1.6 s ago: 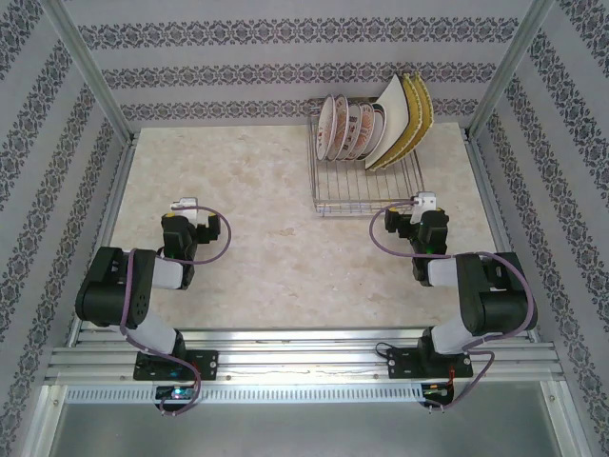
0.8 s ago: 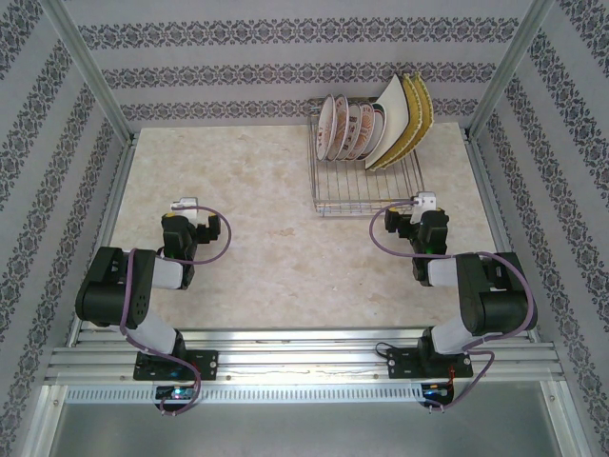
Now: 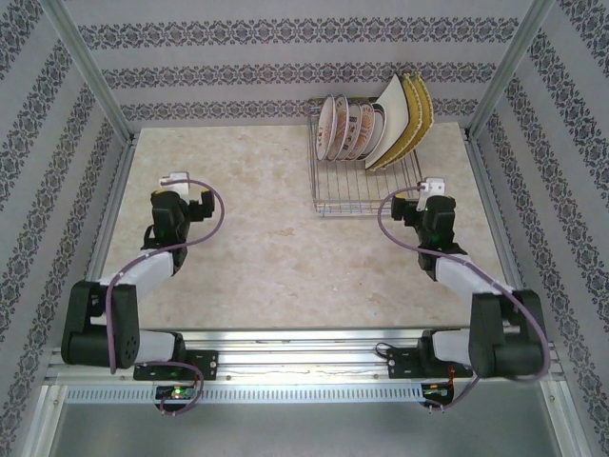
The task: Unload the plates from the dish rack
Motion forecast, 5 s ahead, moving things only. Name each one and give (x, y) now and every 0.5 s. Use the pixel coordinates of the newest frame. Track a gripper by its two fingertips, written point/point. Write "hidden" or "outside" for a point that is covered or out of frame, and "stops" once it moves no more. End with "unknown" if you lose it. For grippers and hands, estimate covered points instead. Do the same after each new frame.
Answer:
white plate with orange sunburst: (326, 128) (326, 128) (326, 128) (326, 128) (326, 128) (326, 128) (327, 128) (327, 128) (327, 127) (327, 112) (318, 115)
robot's left gripper: (170, 191)/(204, 190) (164, 192)/(200, 187) (171, 195)/(206, 191) (180, 189)/(213, 185) stops
robot's right gripper: (401, 196)/(435, 198) (404, 204)/(440, 209) (391, 187)/(429, 188) (341, 139)/(373, 137) (320, 123)/(344, 120) (321, 122)/(341, 120) (324, 122)/(332, 121) (333, 120)/(335, 120) (334, 118)/(335, 118) (335, 97)/(337, 96) (337, 92)/(338, 92)

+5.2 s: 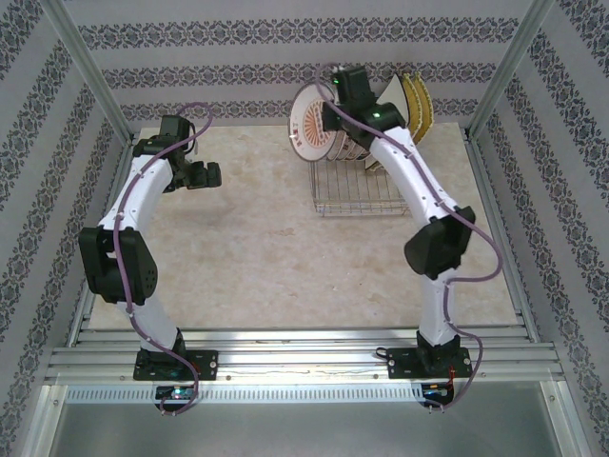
white plate with orange sunburst: (313, 122) (300, 133) (287, 144) (274, 154) (267, 157) (246, 156) (215, 155) (182, 159) (177, 171) (172, 171) (168, 169)
robot's left gripper: (179, 186)/(213, 182) (181, 186)/(215, 183) (211, 175)/(237, 167) (235, 168)/(247, 157) (239, 165)/(239, 164) (231, 167)/(231, 166) (192, 171)/(192, 170) (162, 176)/(162, 175) (161, 190)/(161, 189) (155, 188)/(156, 187) (152, 184)/(153, 182)
robot's right gripper: (335, 111)/(337, 111) (330, 156)/(331, 157) (319, 152)/(319, 153) (296, 155)/(296, 156) (291, 155)/(292, 156) (289, 147)/(309, 160) (341, 134)/(374, 137) (385, 158)/(421, 157) (386, 163)/(421, 161) stops

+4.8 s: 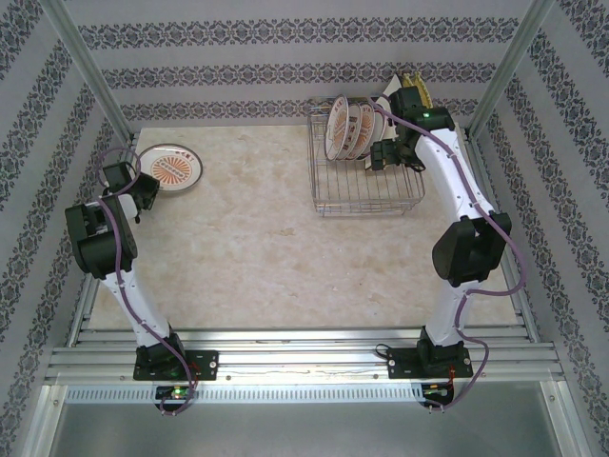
robot's left gripper: (154, 184)/(154, 184) (149, 187)/(151, 184) (146, 200)/(156, 186) (138, 209)/(164, 192) (178, 170)/(212, 167) (193, 170)/(227, 167) stops
robot's right gripper: (382, 164)/(418, 161) (381, 166)/(417, 163) (381, 167)/(417, 164) (380, 167)/(416, 164) (372, 170)/(408, 167) (350, 152)/(384, 149) (336, 124)/(364, 122) (337, 122)/(356, 120) (338, 124)/(349, 122) (342, 121)/(344, 120) (343, 120)/(345, 120)

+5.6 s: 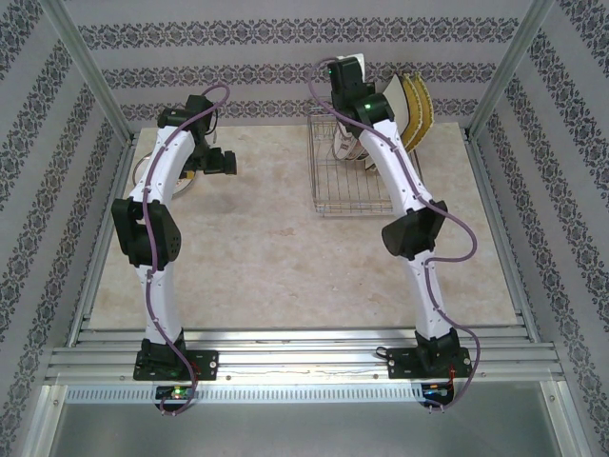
white plate with orange sunburst: (346, 108) (341, 111) (327, 135) (316, 154) (313, 153) (296, 155) (285, 152) (281, 152) (265, 147) (231, 143) (204, 154)
robot's left gripper: (194, 177)/(227, 175) (194, 179)/(227, 177) (193, 181)/(226, 179) (194, 179)/(227, 177) (229, 164)/(252, 157) (254, 158)/(261, 146) (258, 154)/(258, 153) (255, 158)/(256, 157) (239, 154)/(240, 153) (203, 155)/(204, 153) (179, 168)/(180, 167)
robot's right gripper: (359, 95)/(360, 94) (358, 101)/(360, 100) (354, 147)/(355, 147) (341, 155)/(341, 156) (340, 155)/(340, 155) (316, 155)/(317, 155) (310, 151)/(310, 151) (304, 143)/(320, 156) (322, 147)/(347, 157) (380, 168)/(416, 168) (386, 179)/(422, 178)

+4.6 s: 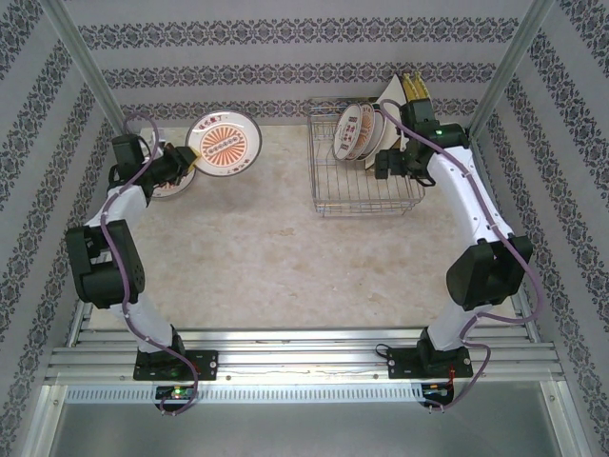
white plate with orange sunburst: (224, 143) (199, 157) (180, 161) (167, 167) (162, 171) (160, 174) (160, 175) (165, 170) stops
robot's left gripper: (198, 155)/(199, 154) (175, 172)/(176, 171) (158, 177)/(159, 175) (147, 184)/(147, 183) (140, 189)/(141, 188) (138, 191)/(139, 189) (139, 197)/(145, 187) (129, 201)/(145, 185) (127, 191)/(157, 177) (179, 174)/(213, 169) (199, 170)/(233, 169)
robot's right gripper: (384, 172)/(421, 172) (386, 179)/(422, 178) (385, 181)/(421, 180) (382, 179)/(418, 178) (377, 175)/(412, 173) (372, 173)/(407, 170) (374, 173)/(410, 169) (375, 174)/(411, 170) (374, 174)/(410, 170) (364, 167)/(399, 163) (357, 160)/(392, 158)

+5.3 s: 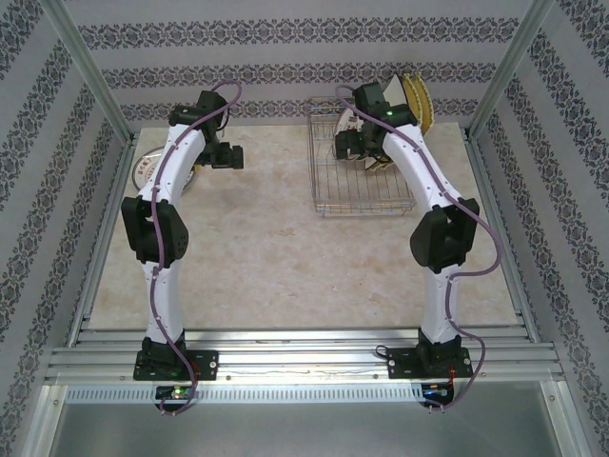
white plate with red characters: (348, 131) (348, 131) (348, 131) (348, 131) (348, 131) (351, 126) (358, 115) (339, 138) (324, 142) (317, 144) (311, 149)
robot's left gripper: (200, 169)/(234, 168) (202, 172)/(235, 172) (200, 171)/(233, 171) (199, 168)/(232, 168) (197, 169)/(231, 169) (197, 169)/(231, 169) (197, 169)/(231, 169) (197, 169)/(231, 169) (199, 173)/(232, 173) (215, 177)/(246, 174) (242, 165)/(260, 151)
robot's right gripper: (346, 151)/(380, 149) (343, 134)/(371, 133) (344, 134)/(363, 134) (347, 131)/(357, 131) (354, 128)/(355, 128) (358, 123)/(359, 123) (371, 106)/(372, 106) (360, 139)/(361, 140) (342, 145)/(342, 146) (337, 147)/(338, 148) (330, 152)/(330, 153)

